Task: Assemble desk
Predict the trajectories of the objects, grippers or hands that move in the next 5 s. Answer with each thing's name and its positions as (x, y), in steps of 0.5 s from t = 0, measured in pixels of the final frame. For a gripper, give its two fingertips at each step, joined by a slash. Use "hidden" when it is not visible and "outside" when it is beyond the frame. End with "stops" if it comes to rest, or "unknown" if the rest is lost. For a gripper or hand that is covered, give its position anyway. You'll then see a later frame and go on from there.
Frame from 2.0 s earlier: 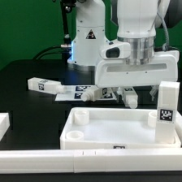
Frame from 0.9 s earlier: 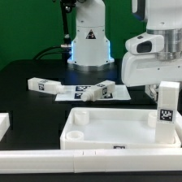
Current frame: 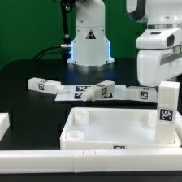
white square desk leg: (146, 94) (141, 98) (156, 97) (156, 97) (147, 97) (149, 98) (156, 101) stops
gripper: (164, 98)/(168, 95) (161, 98)/(159, 96) (177, 92)/(169, 91) (176, 89)/(167, 90) (162, 92)/(153, 92) outside/(161, 86) outside/(179, 76) outside outside (147, 82)/(169, 80) (139, 85)/(166, 83)

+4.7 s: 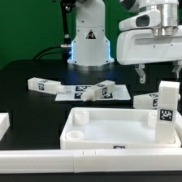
white square desk leg: (156, 101) (156, 101) (156, 101) (156, 101) (156, 101) (156, 101) (158, 101) (160, 101) stops
gripper: (148, 82)/(172, 79) (140, 88)/(168, 87) (139, 89)/(166, 90) (124, 92)/(143, 94) (123, 93)/(139, 97) (135, 92)/(149, 97) (144, 94)/(160, 100) (145, 94)/(161, 99) (142, 92)/(158, 98) (141, 98)/(156, 104) (144, 100)/(152, 103)

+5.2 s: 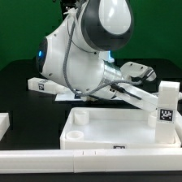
white square desk leg: (161, 101) (140, 86) (119, 72) (104, 68) (102, 75) (101, 77) (98, 82) (80, 86) (85, 86) (89, 87) (78, 88)
gripper: (145, 100)/(151, 103) (122, 79)/(128, 80) (113, 73)/(119, 72) (92, 58)/(100, 54) (87, 60)/(100, 57) (97, 60)/(111, 57) (90, 62)/(105, 60) (70, 67)/(84, 66) (70, 68)/(84, 67) (81, 67)/(97, 67) (69, 67)/(86, 67)

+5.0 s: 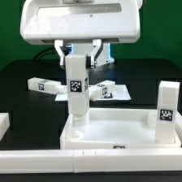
white square desk leg: (78, 88) (75, 100) (70, 103) (67, 105) (65, 104) (64, 104) (69, 106) (77, 109) (84, 111) (81, 111) (80, 111)
white desk top: (121, 129) (121, 129) (116, 129) (112, 129) (112, 129) (111, 129) (113, 128) (115, 127) (117, 126) stops
white square desk leg: (167, 113) (167, 113) (162, 112) (158, 112) (157, 112) (156, 112) (159, 109) (163, 105) (167, 102) stops
gripper: (69, 67)/(86, 67) (67, 78)/(83, 79) (64, 82)/(80, 83) (57, 85)/(73, 86) (53, 79)/(86, 79) (49, 86)/(84, 85) (49, 87)/(70, 87) (57, 88)/(69, 90) (77, 91)/(77, 95) (78, 91)/(75, 96) (79, 91)/(96, 97)

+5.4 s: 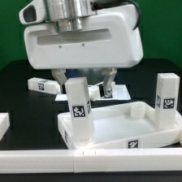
white square desk leg: (80, 111) (81, 112) (82, 112) (84, 112) (86, 112) (87, 112) (91, 112) stops
white desk top: (117, 126) (117, 126) (116, 126) (116, 126) (116, 126) (116, 126) (114, 125) (112, 124) (111, 124) stops
white square desk leg: (167, 102) (166, 101) (166, 100) (166, 100) (166, 100) (166, 100) (163, 98) (161, 95) (159, 95) (156, 94) (157, 94)
gripper: (70, 94)/(103, 95) (76, 94)/(97, 95) (87, 94)/(93, 98) (98, 95)/(96, 100) (82, 92)/(100, 97) (72, 92)/(110, 91) (82, 92)/(99, 92) (84, 91)/(92, 94) (83, 90)/(91, 94) (75, 91)/(108, 93) (74, 93)/(113, 90)

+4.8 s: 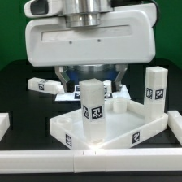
white square desk leg: (93, 113) (90, 113) (88, 113) (85, 113) (85, 112) (84, 112) (84, 112) (84, 112) (78, 113) (80, 113) (78, 112)
white desk top: (108, 124) (111, 124) (113, 125) (116, 126) (116, 126) (116, 126) (116, 126) (116, 126) (119, 128) (126, 130) (125, 130)
white square desk leg: (156, 94) (159, 96) (162, 98) (166, 100) (166, 100) (166, 100) (166, 100) (166, 100) (167, 105) (175, 110) (173, 111)
gripper: (74, 92)/(113, 90) (77, 92)/(106, 90) (77, 91)/(91, 93) (81, 91)/(87, 93) (79, 88)/(96, 92) (75, 90)/(107, 92) (64, 95)/(103, 92) (70, 95)/(92, 93) (73, 93)/(85, 95) (83, 93)/(89, 96) (72, 95)/(97, 98)

